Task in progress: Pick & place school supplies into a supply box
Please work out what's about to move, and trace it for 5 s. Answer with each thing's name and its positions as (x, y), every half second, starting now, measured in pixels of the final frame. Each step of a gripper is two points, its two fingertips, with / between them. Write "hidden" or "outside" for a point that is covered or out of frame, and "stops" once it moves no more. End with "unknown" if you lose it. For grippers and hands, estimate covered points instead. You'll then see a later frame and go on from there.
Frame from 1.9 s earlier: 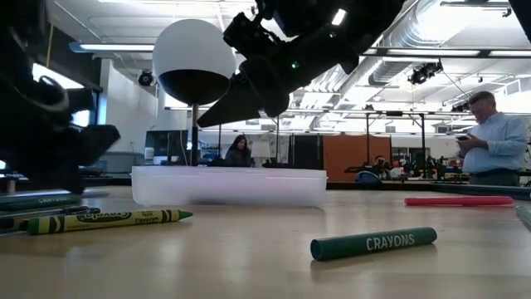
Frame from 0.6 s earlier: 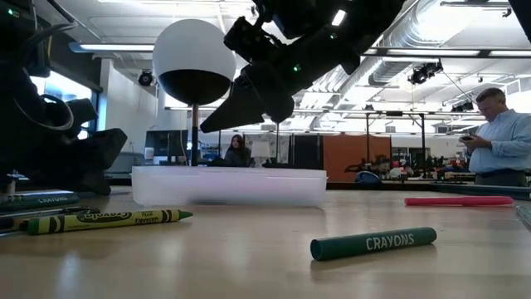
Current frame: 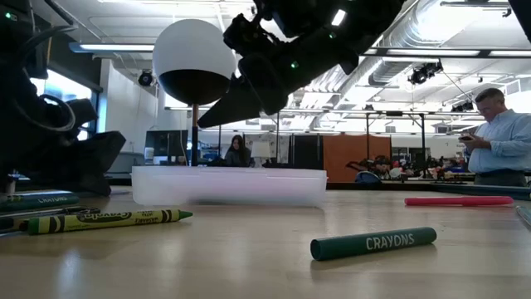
translucent white supply box: (229, 186) (229, 186) (229, 186) (229, 186) (233, 186) (236, 187) stops
robot's left gripper: (98, 197)/(108, 197) (100, 203)/(109, 203) (101, 202)/(103, 202) (126, 120)/(128, 120) (230, 108)/(232, 108) (270, 180)/(272, 180) (267, 187)/(273, 190) (289, 125)/(296, 125) (308, 45)/(311, 43) outside outside
robot's right gripper: (199, 124)/(201, 123) (197, 122)/(199, 124) (210, 94)/(209, 101) (335, 35)/(324, 44) (388, 2)/(367, 16) outside/(416, 16) (471, 57)/(443, 68) (412, 110)/(401, 106) (440, 132)/(429, 132) (434, 170)/(427, 169) (435, 187)/(428, 185)

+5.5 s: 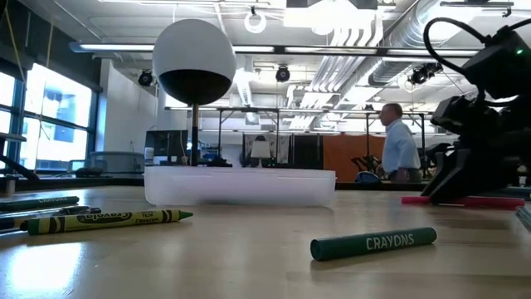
pink marker: (462, 201) (451, 200) (404, 199) (403, 199) (402, 199) (401, 199) (401, 199) (401, 199) (404, 199) (389, 190) (338, 170)
robot's right gripper: (430, 207)/(424, 205) (412, 216)/(410, 216) (364, 215)/(364, 214) (365, 220)/(364, 216) (353, 208)/(353, 205) (351, 213)/(352, 210) (352, 218)/(353, 214) (339, 162)/(339, 161) (401, 197)/(400, 193) (396, 218)/(396, 214) (377, 210)/(377, 210)

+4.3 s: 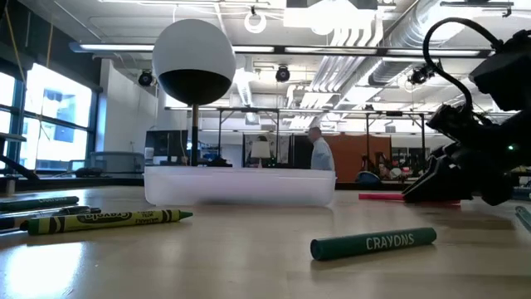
pink marker: (410, 199) (358, 178) (307, 158) (265, 141) hidden hidden hidden hidden hidden hidden hidden
robot's left gripper: outside outside outside outside outside outside outside (72, 121)/(76, 119) (91, 149)/(95, 149) (83, 166)/(88, 166) (87, 164)/(91, 164)
robot's right gripper: (409, 214)/(408, 209) (386, 220)/(386, 220) (341, 159)/(341, 159) (226, 157)/(227, 156) (225, 192)/(227, 187) (228, 124)/(230, 122) (253, 106)/(252, 104) (256, 105)/(254, 103) (258, 105)/(255, 104) (261, 109)/(258, 108) (261, 109)/(258, 108)

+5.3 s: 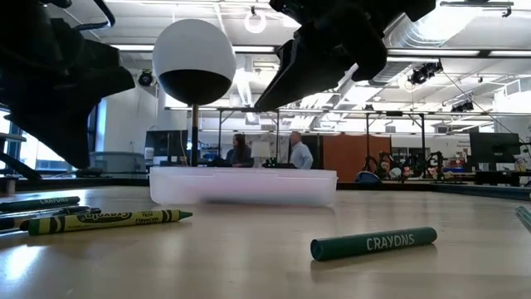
dark green crayon: (38, 203) (38, 203) (38, 203) (38, 203) (38, 203) (60, 173) hidden hidden hidden hidden hidden
robot's left gripper: (83, 165)/(88, 166) (76, 167)/(92, 168) (71, 195)/(90, 198) (54, 219)/(76, 218) (52, 224)/(66, 226) (75, 198)/(78, 198) (195, 116)/(198, 116) (266, 171)/(271, 171) (258, 167)/(264, 168) (206, 75)/(208, 73) (84, 2)/outside
robot's right gripper: (261, 109)/(258, 108) (261, 109)/(258, 108) (281, 146)/(278, 144) (256, 109)/(254, 110) (255, 106)/(252, 107) (260, 90)/(256, 96) (288, 51)/(278, 61) (328, 51)/(311, 63) (325, 87)/(312, 93) (327, 91)/(314, 97) (334, 105)/(321, 109)

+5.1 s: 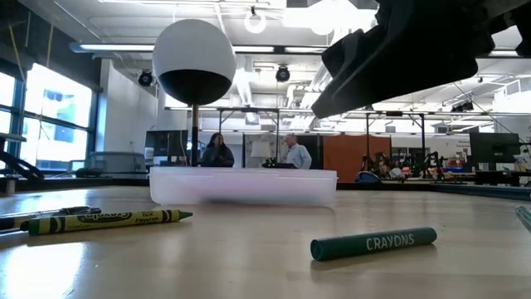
slim dark pen: hidden hidden hidden hidden hidden hidden (146, 164) (225, 132) (233, 161) hidden hidden
robot's left gripper: (10, 24)/(1, 20) outside outside outside outside outside (171, 157)/(170, 157) (250, 135)/(251, 135) (245, 167)/(246, 168) (247, 163)/(251, 166) (261, 156)/(267, 157)
robot's right gripper: (334, 104)/(320, 108) (326, 91)/(313, 97) (323, 87)/(311, 93) (319, 89)/(308, 94) (320, 90)/(309, 95) (322, 90)/(310, 95) (348, 83)/(329, 92) (369, 97)/(347, 106) (346, 99)/(330, 106) (395, 142)/(366, 147) (389, 283)/(358, 268)

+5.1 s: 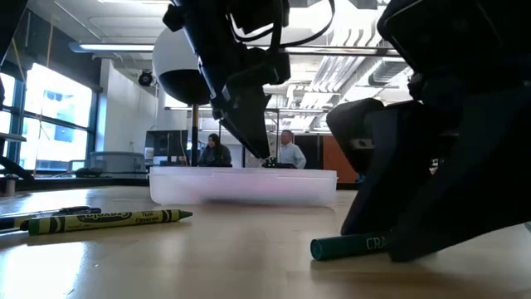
black pen with clip: (45, 218) (45, 218) (45, 218) (45, 218) (45, 218) (45, 218) (48, 214) (46, 211) (60, 206) stops
robot's left gripper: (262, 156)/(267, 157) (263, 106)/(264, 104) (235, 65)/(237, 61) (195, 53)/(197, 50) outside outside outside outside/(2, 274) (53, 211)/(65, 214) (66, 225)/(80, 226) (81, 221)/(105, 224)
robot's right gripper: outside/(352, 297) (354, 252)/(347, 248) (268, 99)/(268, 99) (260, 160)/(259, 157) (255, 154)/(254, 150) stops

